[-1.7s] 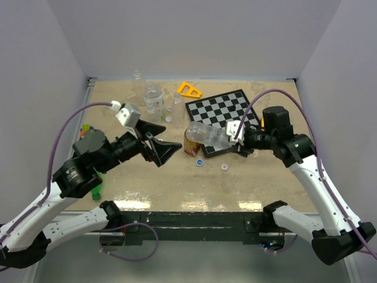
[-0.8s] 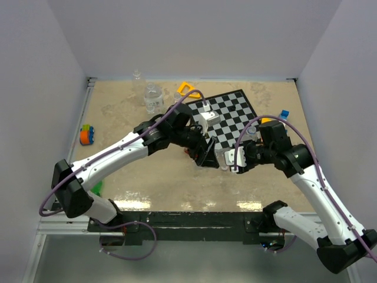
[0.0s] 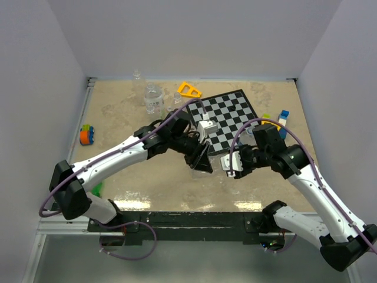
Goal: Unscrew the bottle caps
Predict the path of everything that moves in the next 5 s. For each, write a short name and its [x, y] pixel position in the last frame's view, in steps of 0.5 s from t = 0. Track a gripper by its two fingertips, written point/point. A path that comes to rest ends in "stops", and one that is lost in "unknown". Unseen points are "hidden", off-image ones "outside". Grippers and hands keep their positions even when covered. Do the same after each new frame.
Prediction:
clear plastic bottle with yellow cap: [211, 165] [202, 162] [194, 158] [191, 157] [189, 158] [192, 156] [194, 156] [192, 160] [194, 162] [194, 162] [189, 160]
robot's left gripper: [209, 165]/[212, 171] [188, 174]/[190, 182] [181, 161]/[185, 170] [178, 159]/[182, 168] [178, 159]/[182, 169] [177, 155]/[180, 165] [178, 152]/[181, 163] [177, 158]/[180, 168] [179, 161]/[181, 171] [180, 161]/[182, 171] [173, 159]/[176, 169]
robot's right gripper: [231, 167]/[228, 155] [229, 168]/[229, 141] [212, 153]/[213, 132] [213, 153]/[213, 138] [212, 150]/[211, 144] [214, 155]/[212, 147] [215, 154]/[212, 146] [214, 163]/[210, 140] [218, 168]/[212, 141] [215, 169]/[208, 144] [220, 156]/[218, 129]

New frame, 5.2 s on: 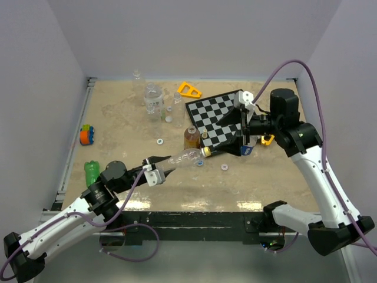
clear plastic bottle with yellow cap: [185, 159] [183, 157] [183, 156] [184, 156] [189, 157] [194, 158] [197, 159] [195, 160] [193, 161] [191, 160] [187, 157]
robot's left gripper: [171, 157]/[175, 167] [170, 156]/[174, 166] [170, 155]/[174, 165] [171, 155]/[175, 165] [174, 160]/[177, 170] [181, 158]/[183, 169] [183, 159]/[185, 169] [182, 159]/[184, 170] [180, 160]/[182, 171] [177, 160]/[179, 170] [173, 158]/[176, 167]
robot's right gripper: [214, 147]/[216, 124] [207, 147]/[209, 136] [205, 152]/[206, 142] [205, 151]/[205, 147] [208, 157]/[206, 150] [218, 156]/[215, 150] [220, 157]/[218, 151] [220, 158]/[217, 152] [227, 165]/[223, 144] [231, 164]/[231, 139] [225, 165]/[225, 140]

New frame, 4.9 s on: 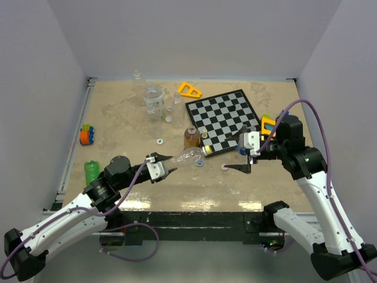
robot's right gripper: [225, 165]/[225, 140] [223, 163]/[224, 139] [216, 152]/[218, 132] [205, 150]/[204, 135] [202, 146]/[202, 137] [202, 145]/[202, 138] [202, 147]/[201, 142] [206, 155]/[203, 149] [209, 151]/[206, 145] [211, 156]/[209, 149] [224, 159]/[222, 134]

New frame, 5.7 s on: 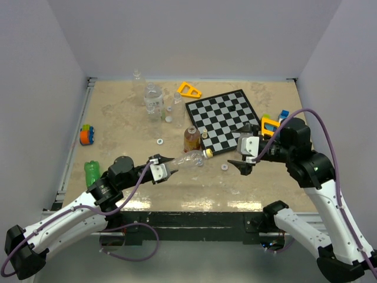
robot's right gripper: [228, 159]/[231, 131] [229, 155]/[234, 128] [226, 155]/[231, 129] [223, 157]/[227, 131] [223, 158]/[227, 131] [219, 156]/[222, 133] [213, 156]/[212, 139] [208, 157]/[207, 146] [208, 156]/[207, 150] [210, 156]/[208, 148] [213, 153]/[210, 146]

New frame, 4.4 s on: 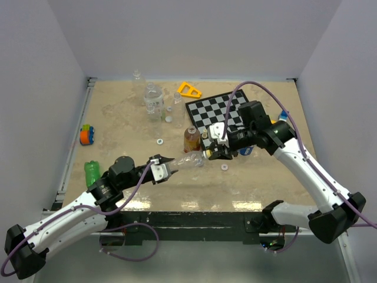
robot's right gripper: [209, 157]/[208, 150] [213, 153]/[210, 146] [213, 153]/[211, 146] [214, 155]/[212, 147] [225, 155]/[225, 132] [230, 153]/[234, 130] [223, 147]/[229, 127] [218, 148]/[222, 130] [209, 154]/[210, 139] [207, 157]/[207, 146] [207, 157]/[206, 149]

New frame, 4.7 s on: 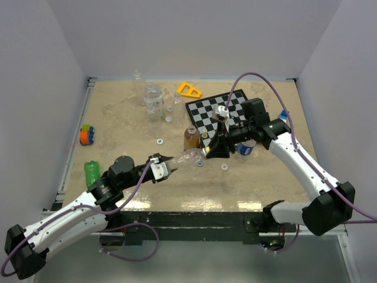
clear plastic bottle with yellow cap: [187, 158] [188, 159] [190, 158] [198, 158] [198, 157] [190, 156] [183, 155] stops
robot's left gripper: [174, 158]/[177, 168] [174, 158]/[177, 168] [175, 159]/[178, 168] [193, 155]/[193, 165] [190, 154]/[191, 164] [174, 155]/[178, 164] [171, 156]/[175, 165] stops
robot's right gripper: [207, 156]/[207, 149] [207, 156]/[206, 150] [208, 156]/[206, 150] [222, 156]/[220, 149] [223, 158]/[222, 142] [228, 161]/[230, 135] [214, 147]/[218, 128] [211, 149]/[214, 132] [209, 149]/[211, 135] [203, 152]/[205, 138] [198, 150]/[199, 142]

